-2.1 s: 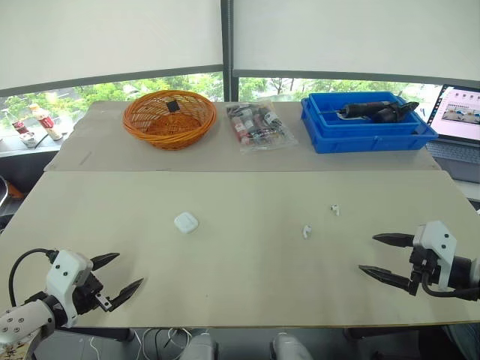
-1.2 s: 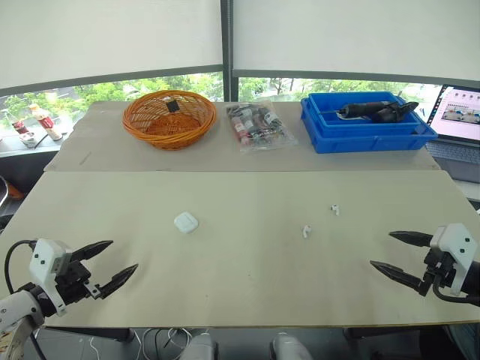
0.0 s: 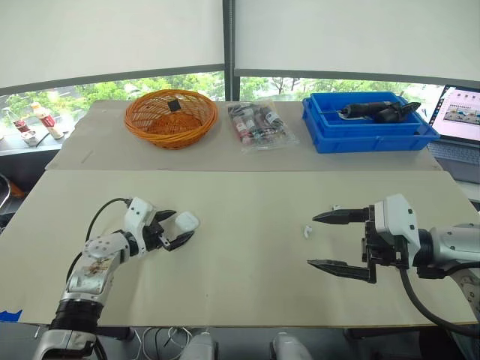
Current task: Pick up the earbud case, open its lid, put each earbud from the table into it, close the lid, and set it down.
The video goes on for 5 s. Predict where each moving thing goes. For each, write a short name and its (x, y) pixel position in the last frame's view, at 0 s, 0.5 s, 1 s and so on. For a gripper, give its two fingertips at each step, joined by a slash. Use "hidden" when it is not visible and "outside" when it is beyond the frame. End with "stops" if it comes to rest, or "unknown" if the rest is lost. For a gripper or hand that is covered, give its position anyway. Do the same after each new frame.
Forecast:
white earbud case: (186, 222) (210, 232) (234, 241) (245, 241) (252, 239) (257, 245) (274, 258) (270, 258) (269, 260) (270, 260) (275, 256)
left gripper: (176, 211)/(194, 231) (209, 219)/(221, 243) (242, 226)/(247, 254) (256, 225)/(258, 256) (265, 222)/(264, 256) (251, 223)/(253, 262) (257, 232)/(257, 269) (265, 248)/(267, 266) (261, 253)/(266, 268) (261, 253)/(269, 268) (265, 249)/(273, 265)
right gripper: (312, 219)/(307, 262) (300, 228)/(291, 263) (287, 237)/(275, 265) (270, 241)/(262, 258) (252, 244)/(249, 249) (253, 254)/(251, 257) (275, 251)/(272, 268) (271, 250)/(269, 267) (285, 242)/(284, 270) (285, 231)/(285, 267) (274, 223)/(274, 261)

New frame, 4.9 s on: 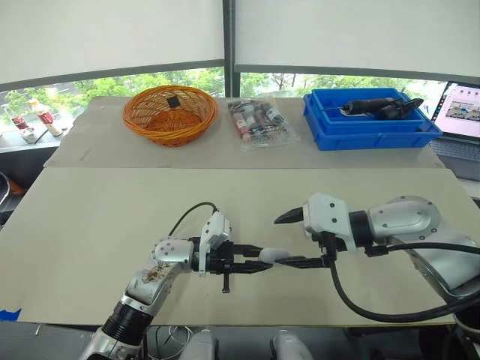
white earbud case: (275, 256) (276, 252) (272, 254) (262, 238) (234, 215) (233, 217) (232, 218) (232, 219) (233, 224) (235, 233) (235, 243)
white earbud: (307, 231) (307, 231) (307, 231) (307, 231) (307, 231) (307, 231) (307, 231) (307, 231) (306, 232) (322, 260) (357, 295)
left gripper: (265, 250)/(273, 265) (266, 246)/(275, 262) (263, 252)/(271, 267) (252, 237)/(262, 250) (227, 218)/(237, 227) (225, 220)/(235, 229) (223, 221)/(234, 230) (224, 223)/(235, 232) (225, 226)/(235, 235) (227, 235)/(237, 244) (227, 246)/(238, 255)
right gripper: (274, 223)/(274, 261) (275, 222)/(275, 259) (277, 205)/(274, 241) (311, 222)/(303, 256) (397, 259)/(371, 278) (413, 265)/(381, 281) (341, 235)/(310, 250) (322, 228)/(293, 232) (312, 229)/(296, 230) (321, 256)/(316, 262) (348, 290)/(351, 302)

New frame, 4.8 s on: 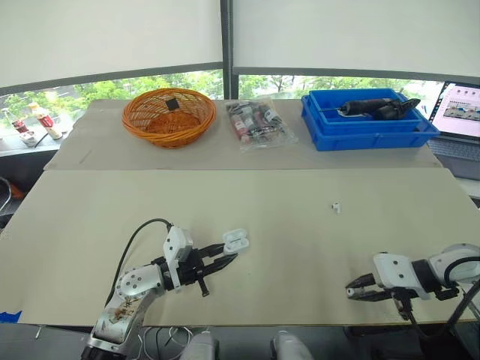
white earbud case: (235, 241) (235, 245) (238, 248) (240, 248) (242, 244) (245, 240) (240, 231) (236, 223) (234, 228) (233, 234) (234, 235)
white earbud: (353, 292) (362, 301) (362, 301) (356, 292) (341, 271) (326, 250) (332, 259) (338, 268) (353, 292) (356, 298) (356, 298)
left gripper: (227, 245)/(238, 254) (227, 247)/(238, 257) (230, 251)/(241, 260) (232, 251)/(243, 260) (234, 248)/(245, 257) (236, 244)/(247, 253) (232, 236)/(244, 244) (228, 227)/(240, 234) (226, 233)/(238, 240) (225, 238)/(237, 246) (226, 240)/(238, 247)
right gripper: (346, 287)/(349, 298) (350, 293)/(355, 309) (352, 284)/(361, 308) (348, 273)/(357, 299) (334, 259)/(339, 277) (320, 245)/(322, 255) (326, 254)/(327, 264) (333, 263)/(332, 273) (346, 288)/(349, 299) (347, 289)/(358, 312) (347, 286)/(359, 312)

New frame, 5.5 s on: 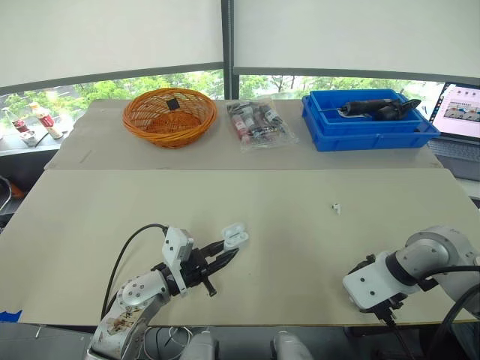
white earbud case: (235, 236) (236, 237) (241, 229) (254, 200) (258, 193) (258, 193) (257, 194) (257, 196) (258, 196) stops
white earbud: (356, 298) (353, 298) (323, 257) hidden hidden hidden hidden hidden hidden hidden (252, 203)
left gripper: (227, 241)/(239, 248) (229, 241)/(241, 249) (233, 233)/(245, 241) (247, 205)/(260, 211) (252, 198)/(264, 206) (252, 198)/(264, 206) (251, 199)/(262, 206) (251, 200)/(262, 208) (252, 201)/(261, 208) (250, 201)/(260, 209) (247, 203)/(257, 210)
right gripper: (347, 283)/(359, 310) (348, 292)/(354, 303) (319, 252)/(318, 262) (270, 190)/(266, 193) (253, 185)/(249, 187) (256, 187)/(251, 189) (258, 186)/(253, 189) (255, 189)/(250, 191) (254, 189)/(249, 192) (257, 190)/(243, 195) (282, 201)/(259, 207)

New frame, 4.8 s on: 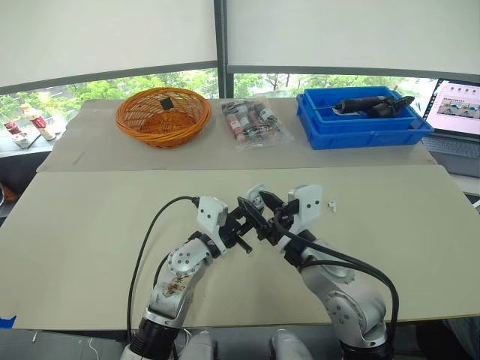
white earbud case: (257, 197) (251, 198) (245, 200) (239, 201) (241, 200) (243, 200) (244, 202) (243, 212) (243, 216) stops
white earbud: (254, 202) (248, 204) (241, 205) (235, 206) (239, 206) (241, 206) (241, 207) (241, 217) (240, 221) stops
white earbud: (332, 206) (334, 207) (336, 208) (337, 209) (337, 209) (337, 209) hidden (376, 283) (381, 297) stops
left gripper: (250, 202)/(259, 210) (244, 204)/(254, 210) (237, 205)/(250, 211) (231, 206)/(245, 211) (234, 205)/(247, 211) (236, 205)/(249, 211) (237, 207)/(250, 213) (236, 217)/(249, 223) (236, 220)/(249, 226) stops
right gripper: (259, 192)/(238, 197) (316, 215)/(290, 222) (373, 239)/(343, 247) (431, 263)/(395, 272) (378, 226)/(351, 231) (342, 206)/(325, 209) (333, 212)/(324, 216) (359, 267)/(361, 276) (369, 294)/(376, 306) (360, 287)/(373, 308) (365, 281)/(382, 305)

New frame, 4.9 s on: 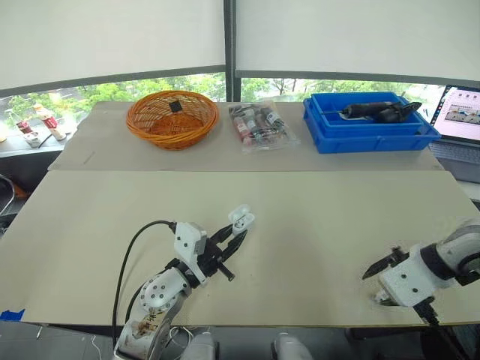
white earbud case: (241, 219) (243, 218) (243, 218) (245, 217) (248, 212) (259, 200) (257, 197) (259, 202) (270, 215) (281, 229) (293, 243)
white earbud: (239, 224) (241, 223) (241, 223) (243, 223) (247, 217) (257, 205) (255, 203) (256, 207) hidden hidden hidden
white earbud: (380, 297) (380, 297) (378, 297) hidden (314, 249) (263, 175) (265, 189) (265, 200) hidden hidden hidden
left gripper: (235, 223)/(247, 229) (236, 222)/(250, 229) (237, 222)/(250, 229) (238, 222)/(252, 228) (241, 217)/(255, 223) (252, 205)/(266, 211) (251, 202)/(265, 209) (251, 207)/(265, 214) (261, 217)/(274, 226) (271, 227)/(283, 239) (281, 238)/(293, 251)
right gripper: (362, 278)/(379, 304) (370, 289)/(387, 308) (367, 290)/(382, 306) (358, 286)/(365, 296) (310, 243)/(311, 254) (263, 169)/(256, 177) (267, 183)/(260, 191) (267, 191)/(259, 202) (278, 209)/(272, 218) (288, 227)/(284, 233) (299, 245)/(296, 249)

